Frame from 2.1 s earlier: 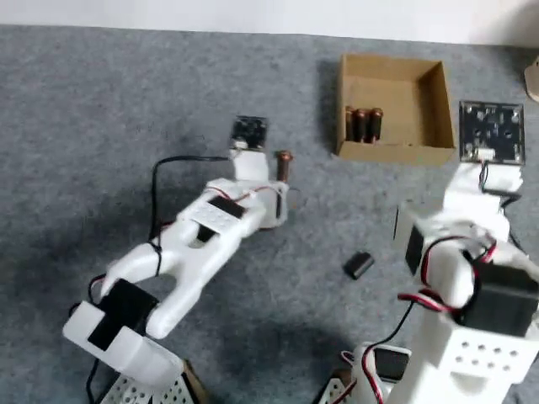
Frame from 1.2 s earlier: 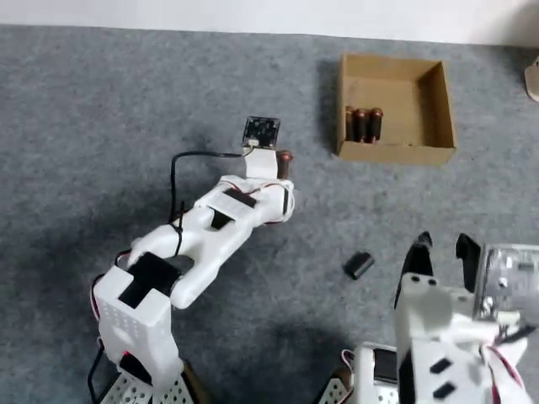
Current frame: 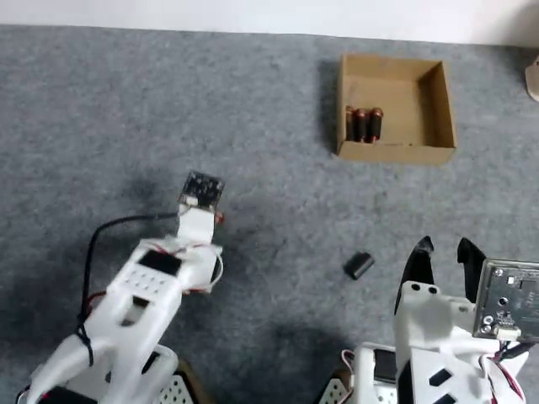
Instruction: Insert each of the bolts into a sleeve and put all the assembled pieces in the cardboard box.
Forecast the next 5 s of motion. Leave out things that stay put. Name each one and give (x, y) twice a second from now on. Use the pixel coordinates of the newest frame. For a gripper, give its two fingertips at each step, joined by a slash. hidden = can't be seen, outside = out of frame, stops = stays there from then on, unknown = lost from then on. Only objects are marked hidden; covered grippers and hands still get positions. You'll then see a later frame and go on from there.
left gripper: (206, 236)/(219, 240) (206, 245)/(244, 263) (203, 227)/(234, 237) (206, 227)/(224, 232) stops
right gripper: (427, 237)/(463, 238) (427, 237)/(463, 238) (427, 237)/(463, 238) (418, 239)/(452, 241) (393, 245)/(425, 251) (364, 252)/(393, 263) (356, 262)/(382, 276) (353, 257)/(378, 272) (351, 254)/(369, 266) (348, 261)/(363, 267) (339, 273)/(352, 271)

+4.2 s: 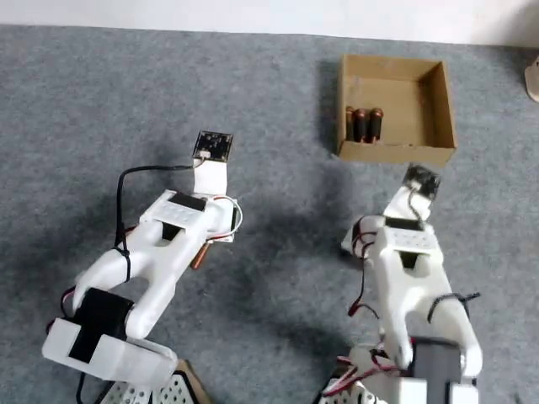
copper bolt: (207, 245) (207, 245) (207, 245) (207, 245) (198, 242) (188, 239) (186, 238) (182, 233) (214, 185) (253, 136) (278, 131)
black sleeve: hidden hidden hidden (329, 281) hidden hidden hidden (319, 265) (319, 237) (319, 208) (319, 204)
left gripper: (209, 230)/(221, 235) (209, 230)/(220, 235) (208, 230)/(220, 235) (208, 230)/(220, 235) (197, 226)/(209, 230) (185, 223)/(198, 226) (183, 222)/(196, 225) (177, 216)/(191, 217) (208, 169)/(226, 169) (246, 122)/(268, 121) (273, 118)/(295, 116)
right gripper: (353, 254)/(370, 265) (344, 266)/(358, 268) (336, 277)/(347, 272) (328, 289)/(336, 275) (324, 291)/(335, 278) (321, 293)/(334, 280) (319, 290)/(334, 278) (314, 275)/(331, 267) (311, 241)/(329, 236) (308, 210)/(328, 206) (308, 206)/(328, 201)

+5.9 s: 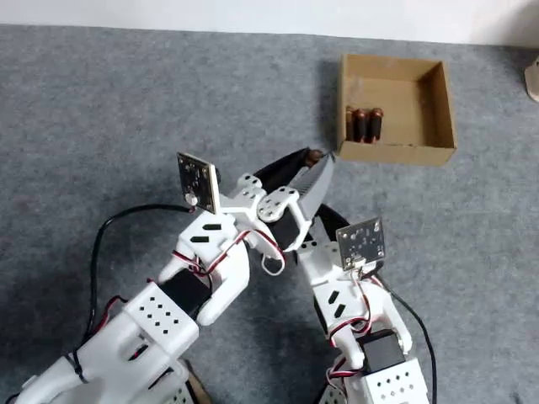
copper bolt: (313, 163) (315, 159) (317, 159) (321, 168) (336, 194) (352, 182) (369, 145) (386, 108) (391, 114) (392, 120) (392, 120)
black sleeve: hidden hidden hidden hidden (341, 209) hidden hidden hidden (390, 125) (390, 124) hidden
left gripper: (307, 148)/(332, 153) (309, 141)/(333, 148) (312, 142)/(336, 147) (305, 156)/(333, 161) (269, 200)/(321, 211) (238, 219)/(291, 229) (209, 221)/(250, 225) (181, 223)/(209, 222) (180, 230)/(207, 230) (182, 232)/(210, 235) (182, 232)/(210, 235)
right gripper: (303, 208)/(323, 205) (303, 208)/(323, 205) (303, 209)/(323, 206) (310, 206)/(330, 203) (325, 205)/(346, 204) (342, 183)/(362, 183) (359, 146)/(379, 147) (377, 110)/(395, 112) (382, 115)/(399, 119) (383, 122)/(404, 128) (387, 135)/(410, 141)

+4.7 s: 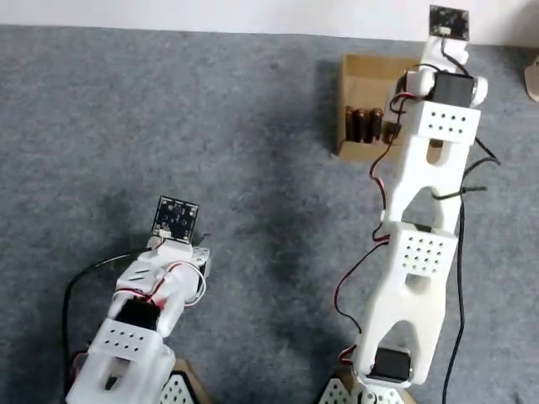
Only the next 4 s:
left gripper: (182, 232)/(210, 235) (182, 232)/(210, 235) (173, 250)/(196, 253) (168, 263)/(186, 267) (158, 267)/(174, 269) (150, 276)/(166, 277) (149, 281)/(165, 283) stops
right gripper: (384, 123)/(407, 129) (389, 143)/(412, 149) (382, 197)/(404, 202) (374, 247)/(396, 251) (369, 270)/(391, 274) (368, 274)/(389, 277) (372, 266)/(391, 270) (375, 280)/(392, 284) (376, 284)/(392, 289)

